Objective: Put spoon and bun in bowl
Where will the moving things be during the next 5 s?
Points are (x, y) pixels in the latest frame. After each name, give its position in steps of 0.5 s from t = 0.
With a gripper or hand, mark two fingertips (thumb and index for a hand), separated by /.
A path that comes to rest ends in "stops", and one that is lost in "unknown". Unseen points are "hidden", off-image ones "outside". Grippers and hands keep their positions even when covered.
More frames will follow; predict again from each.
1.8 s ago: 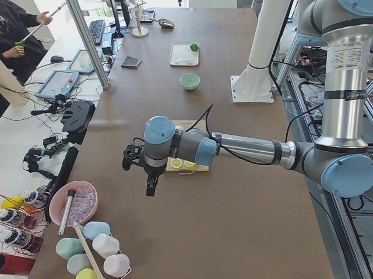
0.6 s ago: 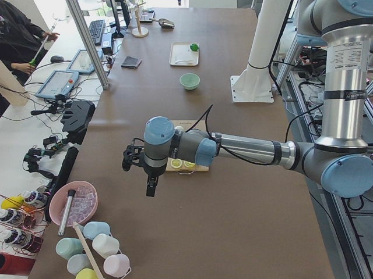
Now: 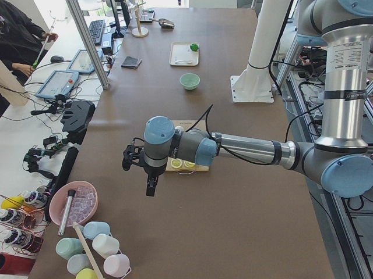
robot's left gripper: (151, 193)/(155, 173) (151, 193)/(155, 172) (151, 193)/(155, 172) (147, 184)/(152, 164) (137, 157)/(146, 139) (135, 147)/(145, 131) (136, 149)/(146, 134) stops
robot's right gripper: (180, 6)/(180, 1) (180, 6)/(180, 1) (180, 5)/(180, 1) (177, 4)/outside (174, 9)/(173, 4) (170, 20)/(170, 15) (173, 34)/(172, 29) (176, 49)/(176, 44) (177, 59)/(178, 54) (179, 62)/(180, 58) (181, 63)/(181, 59)

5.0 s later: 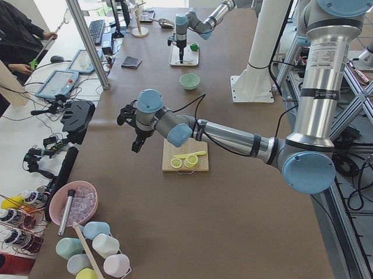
white spoon: (184, 61) (182, 57) (181, 54) (181, 53) (181, 57) (182, 65) (181, 69) (180, 71) (178, 73) (178, 74) (180, 76)
white round bun: hidden hidden hidden hidden (179, 131) (179, 131) (179, 131) (179, 131) (179, 131) hidden (169, 107)
robot's left gripper: (138, 150)/(147, 134) (138, 150)/(147, 134) (137, 147)/(147, 131) (145, 133)/(154, 118) (161, 124)/(169, 113) (170, 126)/(178, 116) (171, 132)/(179, 123) (174, 136)/(181, 127) (179, 132)/(182, 128) (174, 120)/(176, 117) (168, 108)/(169, 105)
robot's right gripper: (181, 63)/(181, 59) (181, 63)/(181, 61) (177, 57)/(178, 56) (174, 53)/(174, 52) (176, 59)/(176, 58) (177, 66)/(177, 65) (176, 71)/(176, 70) (174, 74)/(174, 73) (173, 74)/(173, 73) (171, 75)/(172, 74) (174, 78)/(174, 77)

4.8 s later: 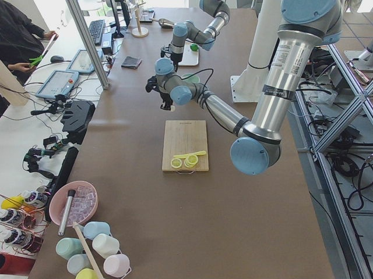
white round bun: (170, 108) (169, 106) (168, 104) (172, 91) (179, 82) (189, 78) (192, 80) (193, 83) stops
reacher stick with green handle: (47, 48) (46, 46) (45, 45) (44, 46) (37, 39) (26, 27) hidden hidden hidden hidden hidden
hand on the left: (30, 64)/(31, 69) (30, 64)/(32, 69) (30, 63)/(33, 69) (29, 62)/(33, 68) (25, 55)/(31, 61) (19, 44)/(29, 53) (12, 31)/(20, 38) (6, 17)/(10, 22) outside outside outside
hand on the right: (52, 33)/(58, 36) (52, 33)/(57, 36) (51, 33)/(57, 36) (52, 33)/(58, 36) (41, 21)/(47, 25) (26, 5)/(31, 8) outside outside outside outside outside
robot's left gripper: (169, 111)/(171, 108) (167, 106)/(169, 104) (167, 106)/(168, 104) (168, 94)/(169, 92) (185, 81)/(186, 79) (190, 78)/(191, 76) (188, 79)/(189, 75) (184, 81)/(188, 70) (178, 83)/(182, 72) (158, 110)/(166, 100) (143, 146)/(150, 131)
robot's right gripper: (172, 78)/(173, 76) (176, 78)/(176, 77) (179, 79)/(179, 76) (179, 73)/(180, 66) (169, 57)/(170, 51) (166, 49)/(167, 43) (165, 46)/(166, 40) (164, 45)/(165, 39) (163, 41)/(164, 36) (164, 28)/(163, 22) (171, 15)/(170, 10)

